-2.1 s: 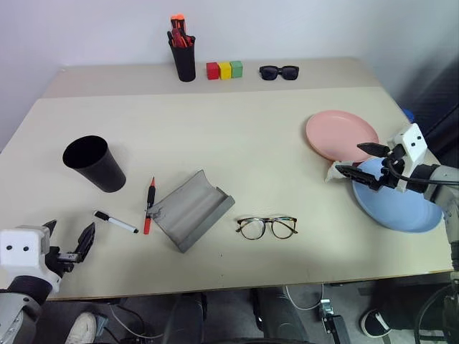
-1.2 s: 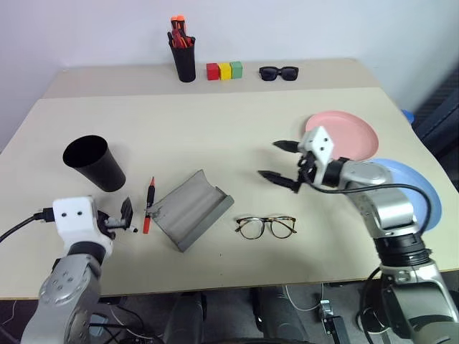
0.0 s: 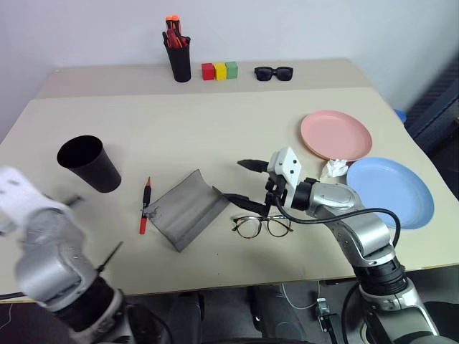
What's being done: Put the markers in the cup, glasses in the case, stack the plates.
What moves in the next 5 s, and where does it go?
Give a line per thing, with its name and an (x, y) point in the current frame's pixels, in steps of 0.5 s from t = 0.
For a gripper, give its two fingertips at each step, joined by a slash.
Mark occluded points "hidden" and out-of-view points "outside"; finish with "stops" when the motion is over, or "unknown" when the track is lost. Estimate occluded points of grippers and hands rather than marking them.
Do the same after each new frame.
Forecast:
white marker with black cap: hidden (63, 115) hidden hidden (103, 163) (103, 163) hidden (103, 163) (103, 163) hidden hidden
red and black marker: (149, 206) (149, 206) (149, 206) (149, 206) (149, 206) (133, 175) (94, 100) (62, 102) (69, 123) hidden hidden
left gripper: (13, 185)/(22, 182) (54, 97)/(62, 95) (49, 110)/(66, 107) (69, 132)/(103, 134) (117, 166)/(153, 172) (119, 159)/(136, 160) (82, 79)/(91, 77) (51, 86)/(59, 84) (56, 106)/(67, 105) (83, 97)/(113, 104) (142, 145)/(172, 162)
right gripper: (237, 162)/(221, 194) (215, 131)/(194, 163) (207, 130)/(186, 163) (214, 130)/(193, 162) (224, 133)/(204, 164) (222, 137)/(204, 168) (217, 135)/(198, 167) (204, 128)/(185, 163) (199, 133)/(180, 167) (206, 136)/(188, 171) (237, 147)/(224, 182)

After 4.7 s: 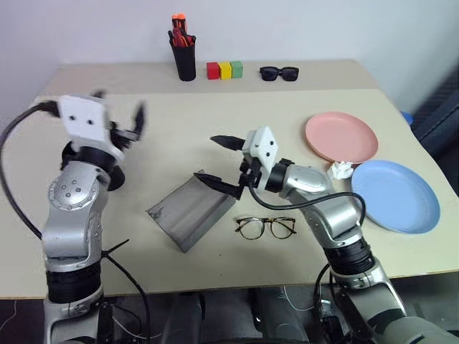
gray glasses case: (190, 212) (189, 212) (191, 194) (207, 183) (216, 183) stops
thin-framed eyeglasses: (266, 227) (266, 227) (266, 227) (266, 227) (266, 227) (266, 226) (266, 223) (266, 217) (266, 212) (263, 211) (258, 204)
left gripper: (101, 90)/(143, 102) (169, 182)/(191, 202) (193, 206)/(204, 220) (208, 190)/(209, 211) (209, 187)/(211, 215) (189, 192)/(201, 218) (178, 197)/(195, 222) (173, 202)/(190, 226) (170, 204)/(189, 228) (172, 204)/(190, 228) (162, 200)/(183, 222)
right gripper: (210, 138)/(193, 173) (256, 153)/(244, 188) (270, 166)/(260, 201) (267, 180)/(260, 216) (268, 189)/(263, 222) (269, 198)/(265, 221) (268, 203)/(265, 219) (267, 206)/(265, 215) (265, 202)/(264, 218) (262, 199)/(263, 215) (257, 196)/(257, 201)

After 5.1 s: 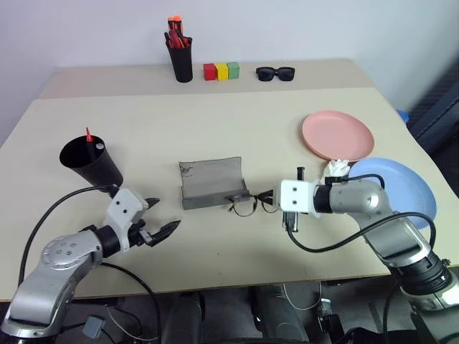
gray glasses case: (214, 183) (214, 183) (214, 183) (221, 183) (219, 187) (217, 206) stops
thin-framed eyeglasses: (257, 203) (238, 192) (217, 189) (219, 191) (219, 193) (216, 204) hidden hidden hidden hidden hidden
pink plate: (341, 136) (341, 136) (341, 136) (341, 136) (341, 136) (341, 136) (339, 135) (339, 133) (364, 158) (389, 183) (400, 194)
left gripper: (160, 199)/(181, 220) (153, 200)/(175, 220) (148, 196)/(171, 215) (190, 139)/(196, 144) (214, 153)/(219, 157) (222, 185)/(225, 191) (214, 171)/(218, 177) (206, 160)/(211, 166) (206, 162)/(211, 167) (207, 164)/(212, 169) (196, 172)/(201, 177)
right gripper: (256, 195)/(256, 198) (237, 185)/(237, 190) (220, 173)/(214, 188) (241, 162)/(229, 189) (274, 156)/(260, 180) (278, 157)/(263, 180) (296, 149)/(287, 164) (308, 142)/(306, 148) (319, 151)/(311, 161) (330, 161)/(317, 174) (336, 159)/(319, 174)

